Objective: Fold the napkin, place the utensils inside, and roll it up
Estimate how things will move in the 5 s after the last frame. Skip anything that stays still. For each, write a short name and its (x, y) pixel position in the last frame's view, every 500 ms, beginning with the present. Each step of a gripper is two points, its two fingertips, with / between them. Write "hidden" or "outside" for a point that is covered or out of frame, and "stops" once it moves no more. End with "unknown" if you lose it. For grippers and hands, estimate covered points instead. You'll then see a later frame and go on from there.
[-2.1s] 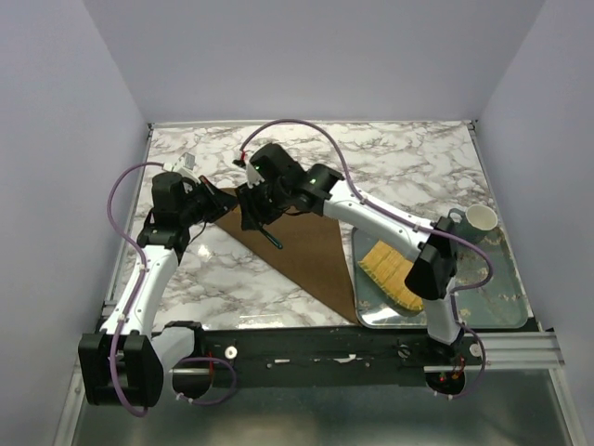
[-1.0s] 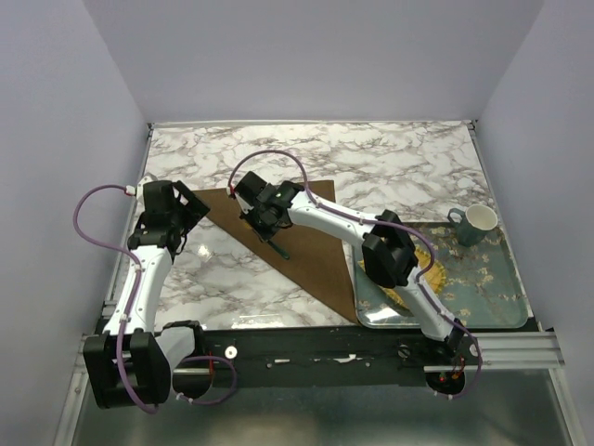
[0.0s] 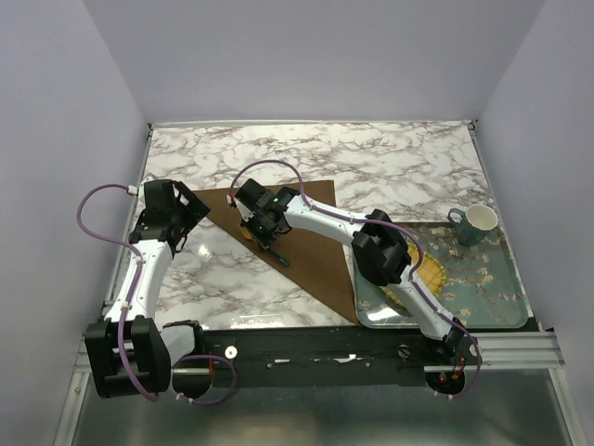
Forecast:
brown cloth napkin: (294, 232) (294, 232) (294, 232) (294, 232) (294, 232) (294, 232) (294, 232) (297, 233) (303, 238) stops
robot's left gripper: (183, 228)/(204, 207) (184, 228)/(205, 207) (188, 221)/(208, 200) (181, 210)/(196, 195) (184, 210)/(194, 199) (184, 201)/(191, 193) (198, 193)/(198, 193) (231, 204)/(231, 204) (270, 224)/(270, 224) (279, 237)/(279, 237) (284, 250)/(284, 250)
robot's right gripper: (262, 249)/(262, 249) (261, 250)/(263, 248) (254, 245)/(261, 239) (284, 236)/(296, 228) (303, 247)/(315, 238) (301, 245)/(313, 236) (301, 247)/(313, 238) (309, 258)/(322, 249) (311, 263)/(323, 255) (311, 265)/(324, 258) (314, 268)/(327, 260)

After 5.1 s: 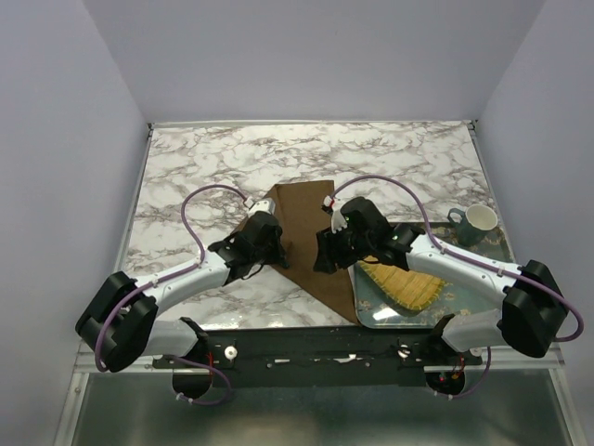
robot's left gripper: (283, 251)/(283, 251) (282, 258)/(282, 258) (280, 259)/(280, 259) (274, 263)/(288, 261) (283, 254)/(287, 254) (285, 266)/(290, 265) (319, 291)/(326, 297) (341, 312)/(347, 327) (346, 309)/(353, 325) (350, 313)/(353, 321) (343, 299)/(343, 299)
robot's right gripper: (314, 267)/(327, 260) (314, 267)/(327, 260) (313, 267)/(326, 260) (312, 268)/(325, 261) (315, 274)/(328, 268) (316, 275)/(330, 269) (353, 257)/(372, 252) (372, 265)/(392, 262) stops

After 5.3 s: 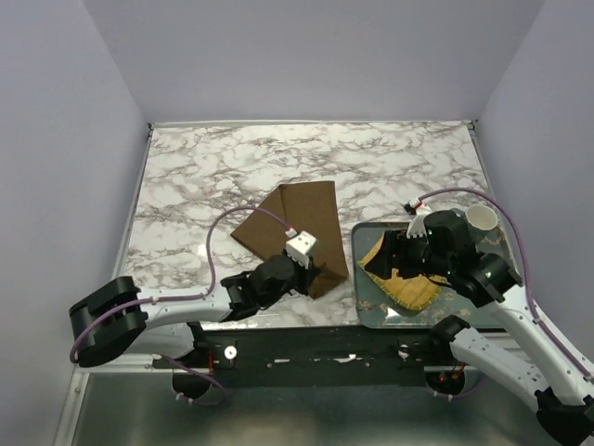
brown cloth napkin: (298, 236) (293, 227) stops
robot's left gripper: (320, 269)/(320, 269) (281, 229)/(281, 229) (258, 224)/(258, 224) (249, 226)/(249, 226) (246, 230)/(246, 230) (240, 232)/(240, 232) (234, 235)/(242, 230) (247, 226)/(250, 224) (241, 237)/(242, 236) (241, 227)/(244, 225) (207, 201)/(219, 192)
robot's right gripper: (367, 266)/(387, 263) (357, 260)/(377, 257) (355, 259)/(374, 256) (350, 260)/(370, 257) (345, 259)/(364, 256) (334, 254)/(353, 252) (314, 232)/(333, 231) (311, 228)/(320, 229) (314, 226)/(323, 226) (319, 226)/(329, 225) (277, 240)/(299, 226)

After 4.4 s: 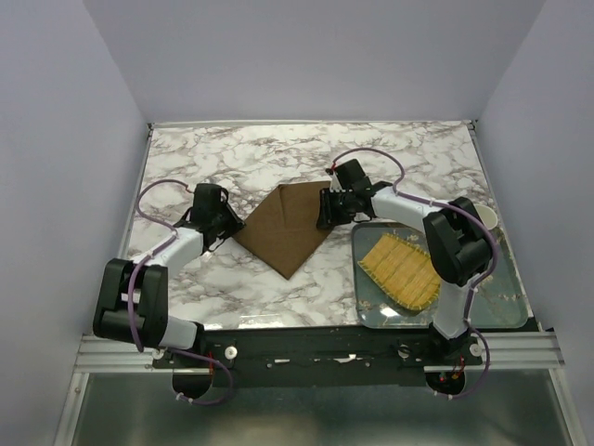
robot's left gripper: (241, 225)/(244, 224) (218, 196)/(226, 191) (179, 215)/(193, 201) (178, 223)/(190, 208) (178, 225)/(190, 210) (178, 226)/(190, 210) (178, 229)/(190, 213) (192, 249)/(207, 231) (214, 255)/(227, 239) (239, 255)/(253, 239) (252, 246)/(264, 229)
robot's right gripper: (318, 225)/(327, 225) (290, 223)/(312, 213) (256, 258)/(267, 245) (266, 260)/(269, 256) (266, 265)/(272, 257) (268, 267)/(275, 255) (273, 259)/(276, 254) (273, 258)/(273, 258) (278, 254)/(278, 254) (281, 249)/(281, 249) (280, 250)/(280, 250)

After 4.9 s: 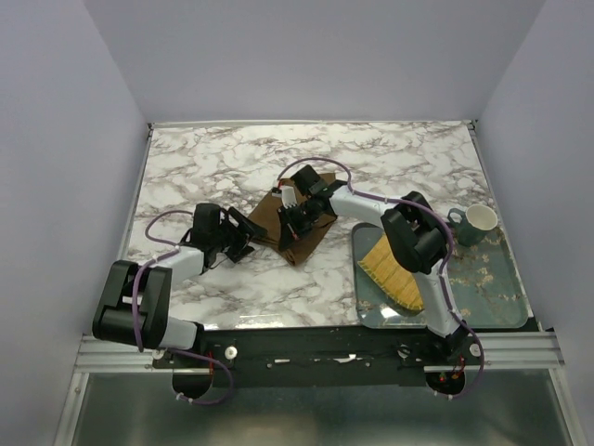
robot's left gripper: (252, 246)/(264, 229) (254, 236)/(254, 236) (253, 235)/(253, 235) (254, 238)/(254, 238) (255, 239)/(255, 239) (254, 238)/(254, 238) (248, 233)/(255, 226) (239, 231)/(252, 221) (250, 250)/(259, 242) (248, 251)/(258, 242) (256, 236)/(256, 236)
robot's right gripper: (280, 250)/(280, 250) (282, 252)/(282, 252) (276, 256)/(284, 250) (269, 256)/(282, 240) (268, 254)/(280, 240) (272, 246)/(274, 243) (269, 246)/(269, 246) (273, 252)/(274, 252) stops

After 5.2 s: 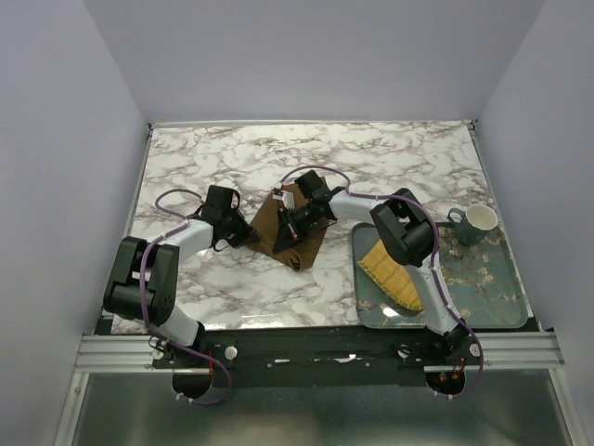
robot's left gripper: (257, 236)/(257, 236) (253, 227)/(253, 226) (267, 242)/(267, 242) (269, 242)/(269, 242) (270, 240)/(270, 240) stops
robot's right gripper: (276, 252)/(276, 252) (276, 251)/(276, 251) (277, 251)/(277, 251) (277, 251)/(277, 251) (281, 237)/(290, 234) (284, 260)/(299, 247) (293, 253)/(303, 244) (299, 251)/(299, 251) (298, 257)/(305, 253) (304, 262)/(311, 258) (308, 255)/(313, 252)

